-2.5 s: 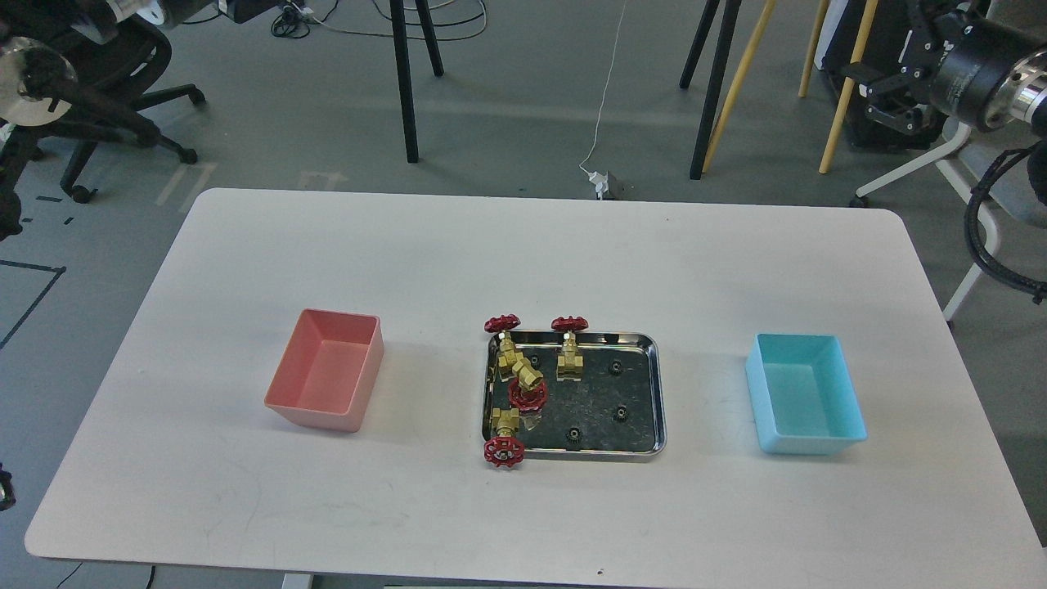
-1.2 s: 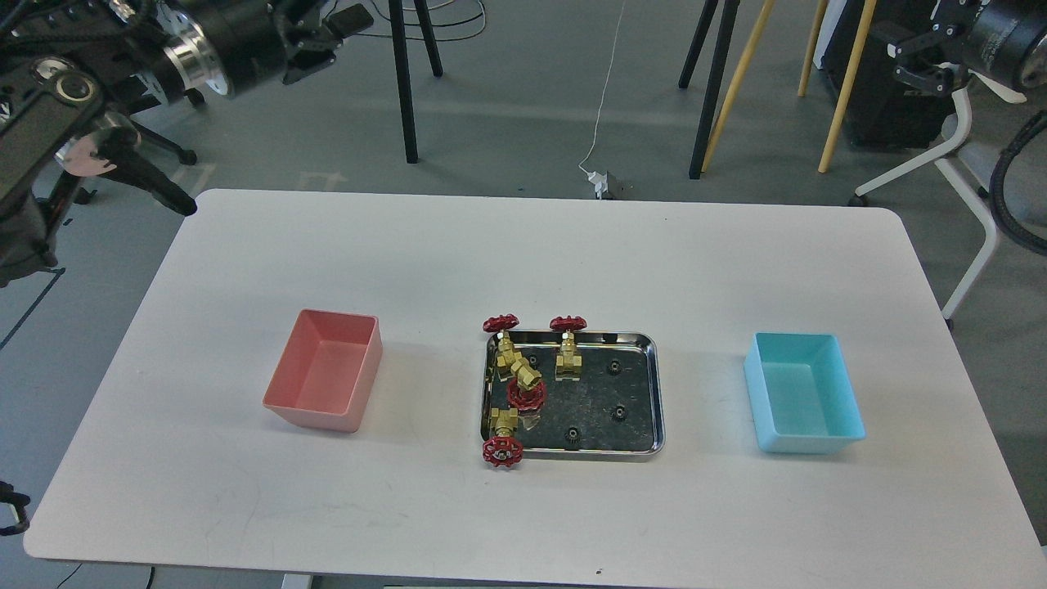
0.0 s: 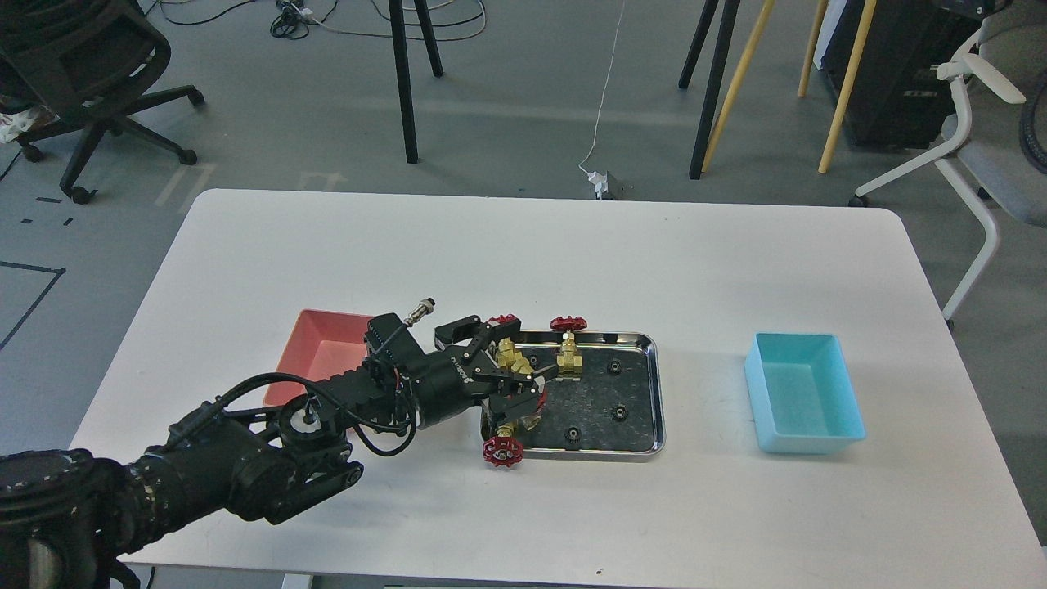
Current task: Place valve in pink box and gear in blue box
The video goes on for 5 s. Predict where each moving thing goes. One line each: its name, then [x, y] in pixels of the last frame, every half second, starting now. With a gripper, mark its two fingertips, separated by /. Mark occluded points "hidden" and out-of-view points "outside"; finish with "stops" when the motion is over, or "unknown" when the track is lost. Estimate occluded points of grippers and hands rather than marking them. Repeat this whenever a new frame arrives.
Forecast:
brass valve with red handwheel: [525, 386] [525, 386] [527, 386] [522, 341] [369, 305] [339, 337] [334, 370] stops
robot's left gripper: [549, 373]/[513, 333] [552, 390]/[517, 354] [542, 378]/[534, 371] [535, 330]/[530, 326] [370, 285]/[364, 282] [321, 338]/[303, 332] [345, 306]/[297, 296] [262, 56]/[235, 94] outside outside outside
robot's right gripper: outside outside outside outside outside outside outside outside/[761, 44] [620, 316]/[669, 310] [606, 423]/[647, 388] [596, 424]/[628, 391]

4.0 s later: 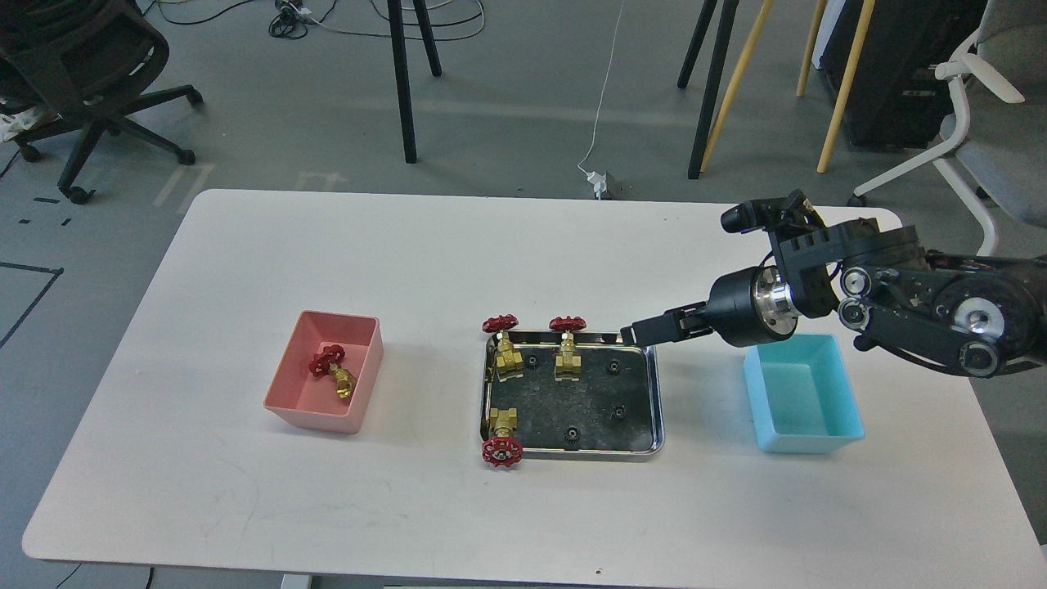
small black gear: [620, 412] hidden hidden hidden hidden [600, 437] [602, 439] [599, 443] [603, 445] [605, 440] [626, 334]
robot's right gripper: [622, 335]/[671, 325] [604, 426]/[644, 391] [598, 427]/[629, 393] [594, 435]/[620, 404] [608, 431]/[624, 411] [602, 419]/[613, 405] [603, 423]/[616, 405] [600, 425]/[612, 408] [604, 434]/[617, 415] [606, 433]/[610, 426] [595, 347]/[600, 343]

